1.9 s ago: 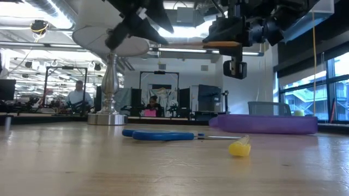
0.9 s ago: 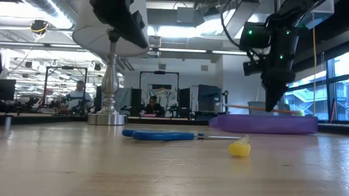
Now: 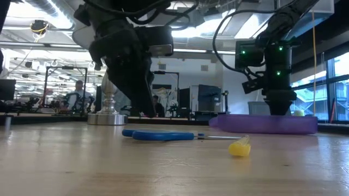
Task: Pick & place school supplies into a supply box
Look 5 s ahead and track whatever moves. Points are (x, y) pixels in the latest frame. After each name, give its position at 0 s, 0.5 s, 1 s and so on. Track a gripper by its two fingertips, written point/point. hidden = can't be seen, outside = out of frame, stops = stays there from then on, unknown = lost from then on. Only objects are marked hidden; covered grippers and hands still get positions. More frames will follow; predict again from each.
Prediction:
blue-handled scissors: (178, 136) (178, 136) (178, 136) (177, 135) (175, 135) (167, 136) (162, 136) (172, 110) (202, 56) (210, 51) (210, 51)
robot's left gripper: (154, 117)/(153, 117) (154, 118)/(154, 117) (156, 117)/(158, 111) (153, 122)/(157, 121) (144, 131)/(145, 133) (132, 135)/(127, 140) (135, 135)/(131, 138) (150, 108)/(148, 110) (175, 61)/(173, 64) (183, 56)/(182, 59) (183, 57)/(182, 60)
robot's right gripper: (275, 127)/(275, 125) (275, 127)/(276, 125) (275, 127)/(276, 125) (274, 127)/(275, 125) (274, 127)/(275, 125) (274, 127)/(275, 125) (270, 122)/(272, 121) (244, 77)/(244, 79) (225, 42)/(227, 51) (209, 38)/(210, 49) (210, 39)/(211, 51)

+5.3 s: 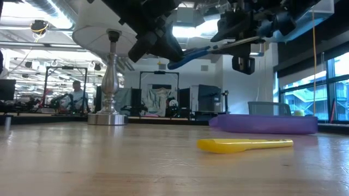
blue-handled scissors: (210, 51) (207, 54) (205, 56) (228, 66) (257, 79) (262, 97) (260, 106) (260, 111) stops
robot's left gripper: (182, 56)/(181, 60) (181, 55)/(180, 60) (183, 45)/(180, 54) (170, 52)/(166, 59) (160, 63)/(156, 67) (152, 69)/(146, 72) stops
robot's right gripper: (212, 42)/(213, 51) (213, 50)/(214, 51) (211, 54)/(211, 54) (236, 77)/(236, 77) (275, 76)/(275, 76) (274, 94)/(274, 94) (270, 106)/(270, 106) (273, 114)/(273, 115) (273, 114)/(273, 115) (274, 112)/(274, 113) (275, 110)/(275, 112)

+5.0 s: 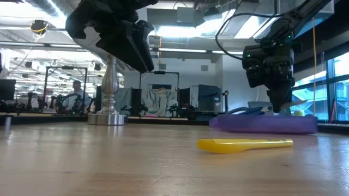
robot's left gripper: (152, 70)/(145, 72) (148, 71)/(141, 71) (137, 70)/(128, 65) (99, 45)/(86, 30) outside outside outside outside outside outside outside
robot's right gripper: (275, 110)/(275, 112) (275, 111)/(276, 113) (275, 113)/(277, 115) (260, 85)/(262, 88) (259, 78)/(260, 82) (252, 75)/(254, 78) stops

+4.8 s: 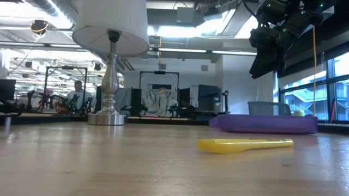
black pen: hidden hidden hidden hidden hidden (188, 54) (212, 68) (220, 71) (221, 75) stops
robot's left gripper: outside outside outside outside (63, 89)/(62, 91) (175, 65)/(176, 66) (189, 76)/(190, 77) (199, 80)/(200, 81) (201, 84)/(202, 84) (198, 85)/(200, 86) (198, 86)/(199, 87)
robot's right gripper: (250, 74)/(253, 78) (250, 74)/(253, 78) (250, 74)/(253, 78) (238, 58)/(239, 63) (241, 11)/(233, 20) (233, 27)/(223, 32) (244, 52)/(235, 56) (239, 47)/(230, 50) (231, 69)/(223, 68) (224, 85)/(216, 83) (223, 82)/(218, 81)

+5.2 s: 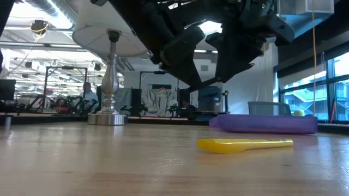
black pen: (220, 78) (220, 78) (245, 88) (259, 83) (268, 108) (272, 114) hidden hidden hidden hidden hidden
robot's left gripper: (198, 86)/(199, 87) (198, 86)/(199, 87) (197, 77)/(201, 79) (199, 65)/(204, 65) (216, 55)/(221, 51) (220, 51)/(225, 45) (218, 59)/(224, 52) (175, 87)/(178, 85) (167, 63)/(164, 53) (107, 46)/(98, 35) (96, 46)/(88, 39)
robot's right gripper: (222, 82)/(219, 81) (222, 82)/(220, 82) (246, 91)/(244, 90) (260, 84)/(259, 84) (260, 114)/(260, 113) (262, 118)/(262, 117) (262, 118)/(262, 117) (249, 65)/(243, 69) (255, 73)/(242, 75) (233, 114)/(219, 112) (234, 138)/(219, 133)

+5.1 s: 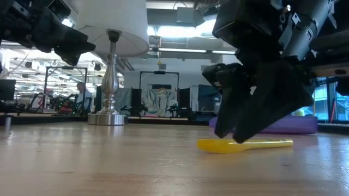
yellow highlighter: (244, 145) (248, 145) (251, 104) (263, 71) (270, 104) hidden hidden (269, 127) (231, 131) (199, 134) (196, 136)
purple supply box: (265, 124) (265, 124) (265, 124) (265, 124) (265, 124) (266, 124) (270, 125) (274, 126) (237, 127) (205, 128) (200, 128)
robot's left gripper: (95, 47)/(88, 40) (95, 49)/(91, 43) (95, 50)/(91, 44) stops
robot's right gripper: (234, 140)/(219, 135) (232, 156)/(223, 152) (228, 107)/(224, 108) (245, 70)/(244, 70) (254, 109)/(253, 108) (259, 121)/(258, 120) (260, 120)/(259, 120) (253, 130)/(252, 130) (223, 131)/(220, 131) (175, 140)/(172, 140) (166, 104)/(160, 107)

